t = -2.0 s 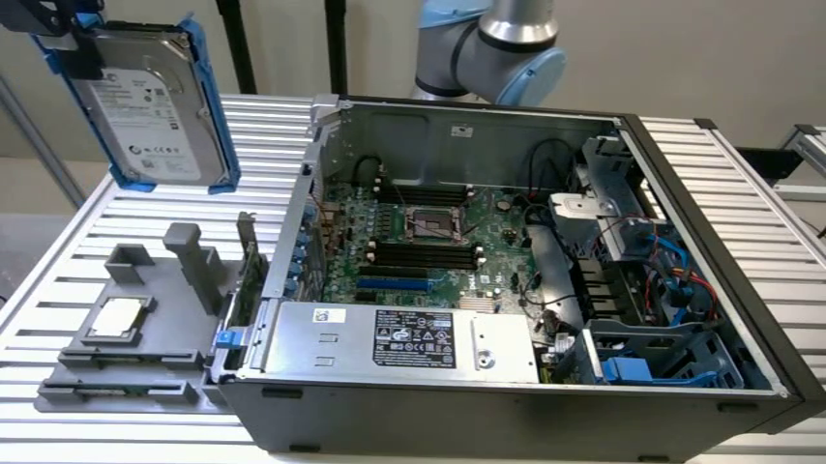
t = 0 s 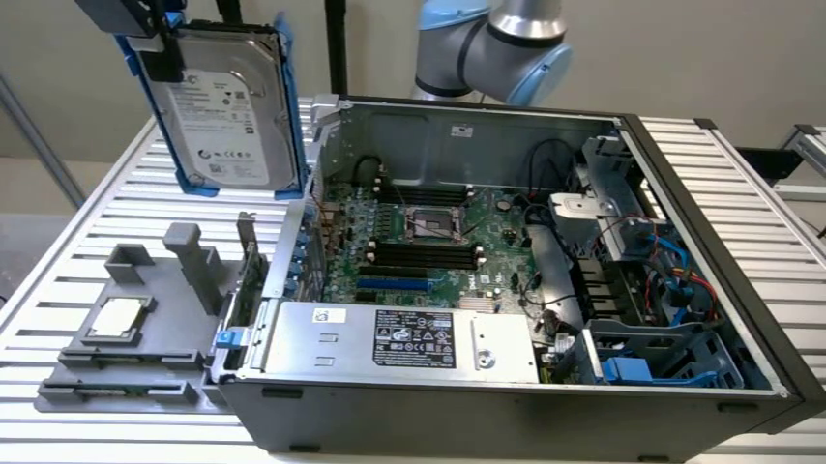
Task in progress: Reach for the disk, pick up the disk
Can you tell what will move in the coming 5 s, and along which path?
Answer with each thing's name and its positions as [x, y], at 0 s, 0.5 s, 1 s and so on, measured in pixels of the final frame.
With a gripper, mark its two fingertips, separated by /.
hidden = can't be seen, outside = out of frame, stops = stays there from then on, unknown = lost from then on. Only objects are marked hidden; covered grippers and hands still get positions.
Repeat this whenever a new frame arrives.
hard disk in blue caddy: [219, 111] [237, 112] [255, 114] [273, 116] [296, 119] [314, 122] [333, 127] [354, 133] [376, 139] [399, 146] [422, 152]
black robot gripper: [165, 77]/[173, 68] [185, 79]/[192, 70] [205, 81]/[211, 71] [225, 82]/[230, 72] [245, 85]/[250, 75] [265, 89]/[269, 78] [285, 94]/[289, 83] [307, 101]/[310, 89] [331, 107]/[333, 95] [355, 114]/[356, 102] [378, 121]/[379, 108]

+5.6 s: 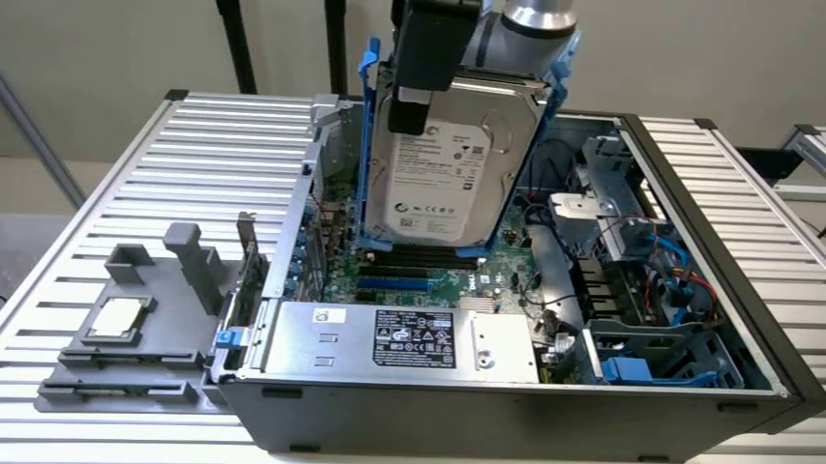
hard disk in blue caddy: [449, 160] [482, 168] [515, 176] [547, 184] [586, 194] [626, 205] [666, 217] [705, 227] [730, 232] [752, 236] [772, 238]
black robot gripper: [407, 129]/[407, 116] [441, 138]/[440, 125] [476, 148]/[474, 133] [511, 157]/[507, 142] [551, 169]/[545, 153] [594, 181]/[586, 164] [639, 193]/[629, 176] [685, 204]/[673, 186] [723, 209]/[708, 191] [758, 213]/[742, 195] [789, 217]/[772, 198]

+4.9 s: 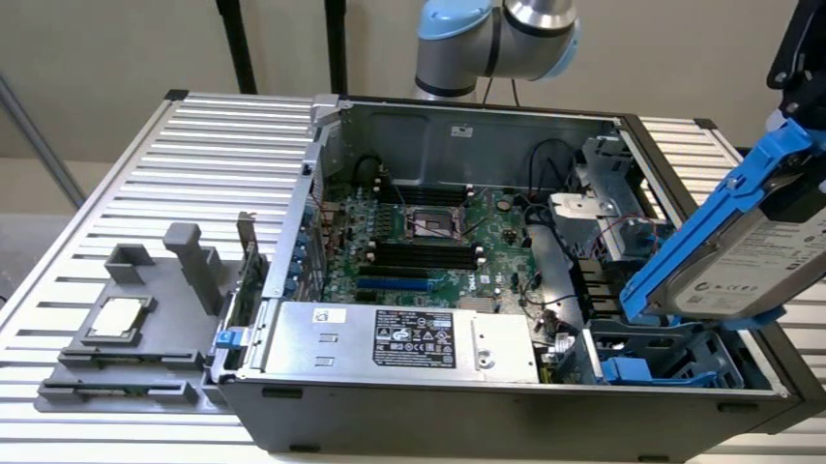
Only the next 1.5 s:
hard disk in blue caddy: [769, 238] [781, 240] [789, 240] [782, 234]
black robot gripper: [786, 217]/[769, 198] [800, 218]/[783, 200] [809, 219]/[792, 201] [799, 213]/[782, 195]

